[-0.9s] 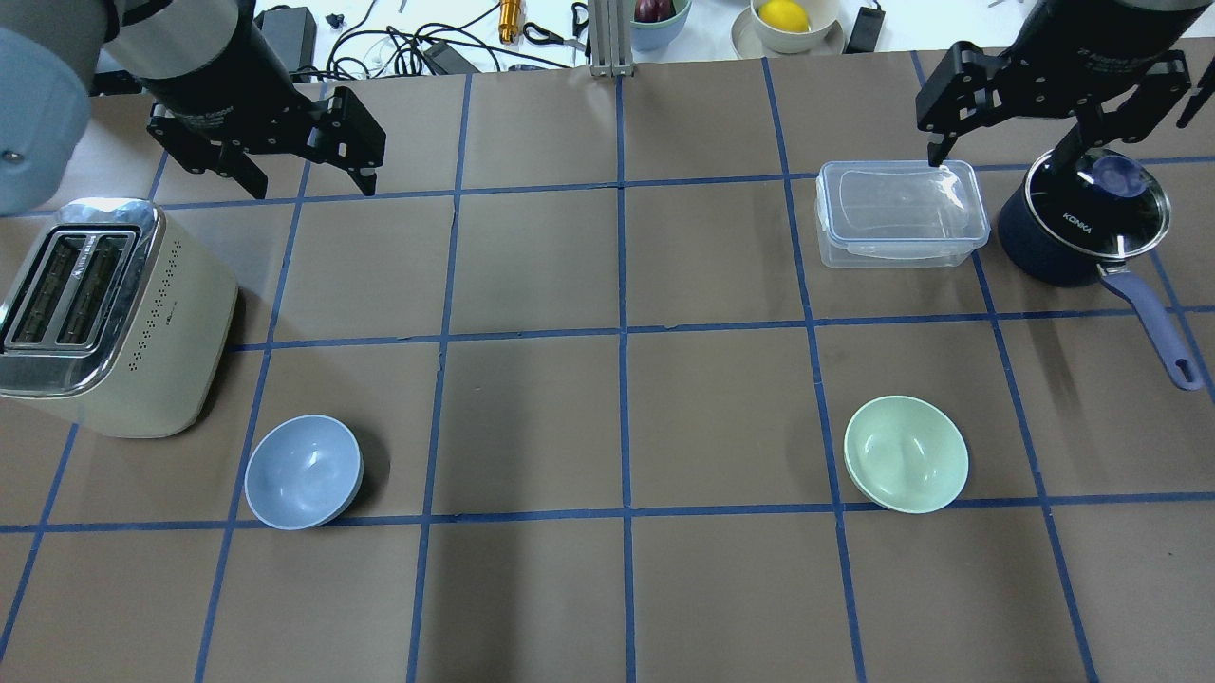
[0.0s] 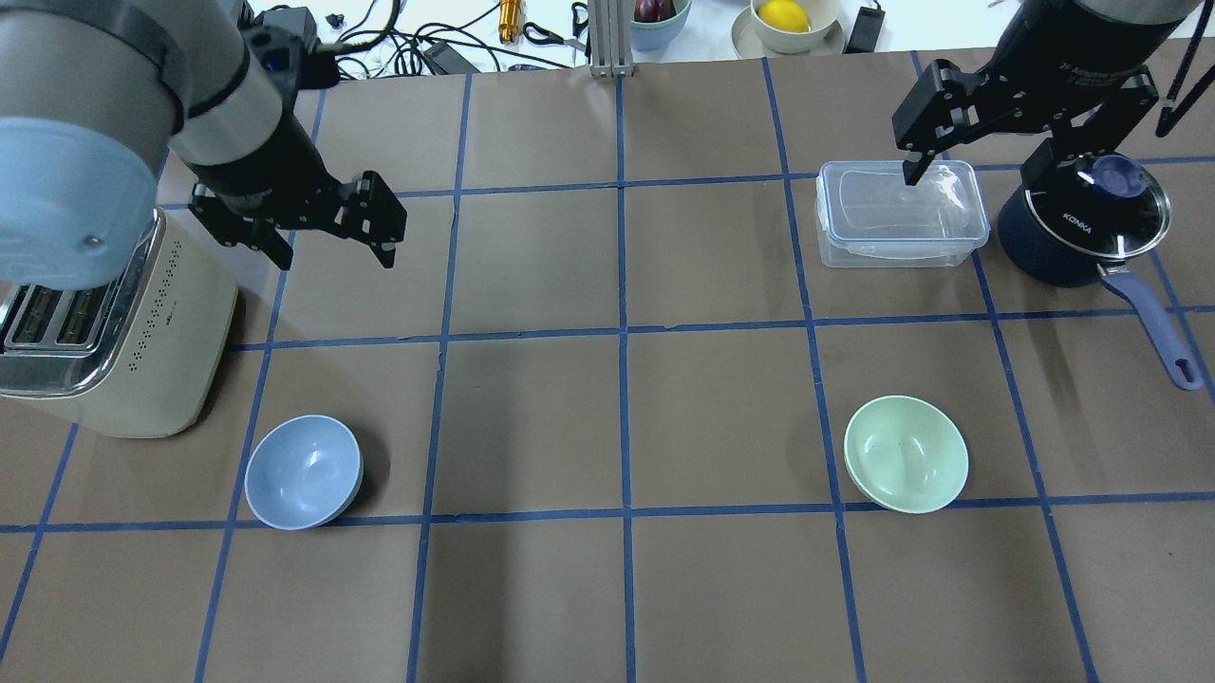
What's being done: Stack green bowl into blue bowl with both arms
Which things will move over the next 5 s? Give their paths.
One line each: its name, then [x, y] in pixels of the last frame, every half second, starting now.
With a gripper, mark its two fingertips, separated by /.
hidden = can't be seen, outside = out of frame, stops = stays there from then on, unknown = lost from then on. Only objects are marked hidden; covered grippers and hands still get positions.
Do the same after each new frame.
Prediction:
blue bowl: [304, 472] [304, 472] [304, 472] [303, 472] [325, 419] [418, 347] [519, 322] [587, 318] [595, 316] stops
robot's left gripper: [294, 265]/[388, 262] [336, 381]/[414, 378] [321, 453]/[391, 449] [340, 472]/[378, 471] [363, 431]/[367, 431] [464, 332]/[468, 331] [599, 299]/[603, 298] [638, 307]/[641, 307] [608, 271]/[657, 263] [427, 215]/[505, 218] [309, 222]/[401, 224]
robot's right gripper: [912, 176]/[1021, 181] [911, 176]/[1020, 182] [911, 176]/[1020, 182] [911, 176]/[1020, 182] [910, 178]/[1019, 184] [908, 187]/[1016, 193] [906, 190]/[1014, 196] [906, 206]/[1011, 209] [924, 328]/[1016, 324] [941, 430]/[1020, 429] [940, 470]/[989, 471]

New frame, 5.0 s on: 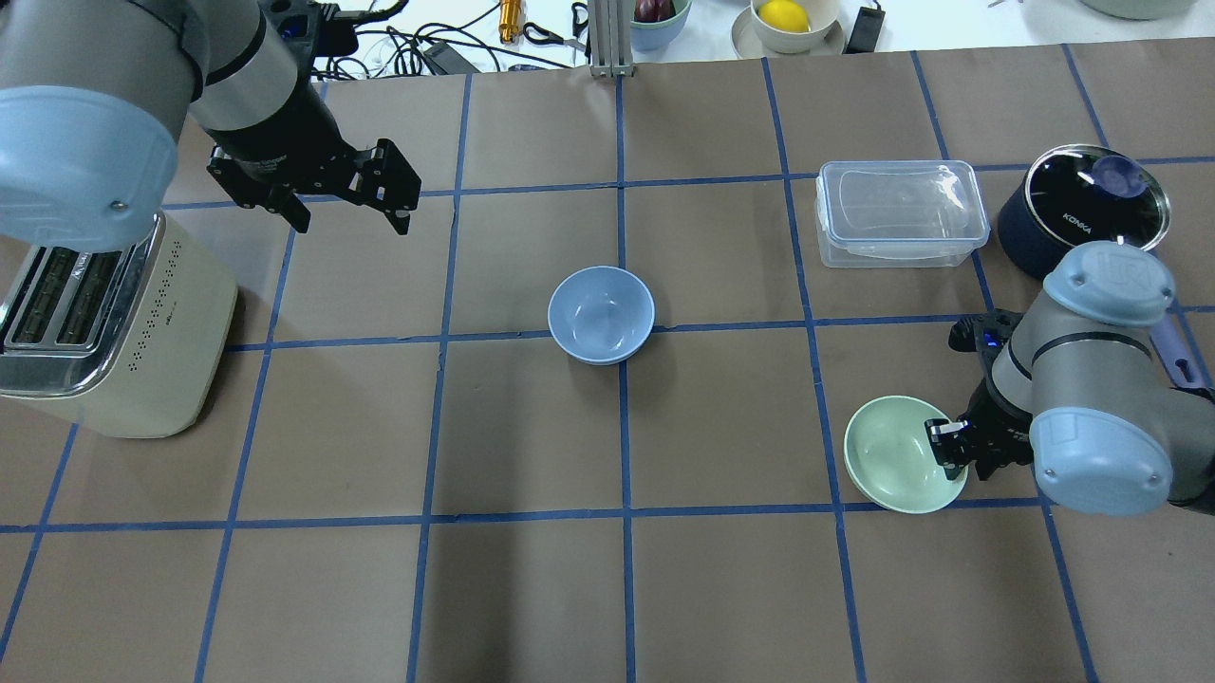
green bowl: [906, 453] [892, 454] [788, 392] [685, 330] [599, 282] [596, 298] [602, 309] stops
robot's left gripper: [309, 222]/[401, 224] [267, 186]/[368, 188] [259, 166]/[362, 164] [261, 180]/[364, 179] [265, 194]/[367, 193] stops
robot's right gripper: [940, 470]/[989, 471] [949, 456]/[956, 456] [891, 358]/[895, 359] [739, 273]/[743, 274] [653, 299]/[656, 300] [649, 312]/[653, 313] [635, 291]/[684, 306] [717, 202]/[804, 223] [855, 202]/[964, 211] [858, 211]/[966, 219] [850, 234]/[955, 223]

